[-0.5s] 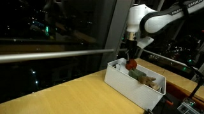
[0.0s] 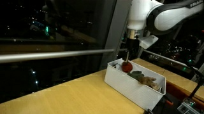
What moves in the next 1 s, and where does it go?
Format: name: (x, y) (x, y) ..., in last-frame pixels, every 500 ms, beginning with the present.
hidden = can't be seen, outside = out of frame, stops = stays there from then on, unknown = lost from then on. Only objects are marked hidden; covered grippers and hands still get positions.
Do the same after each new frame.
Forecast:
red plush ball: (127, 67) (122, 69) (121, 69)

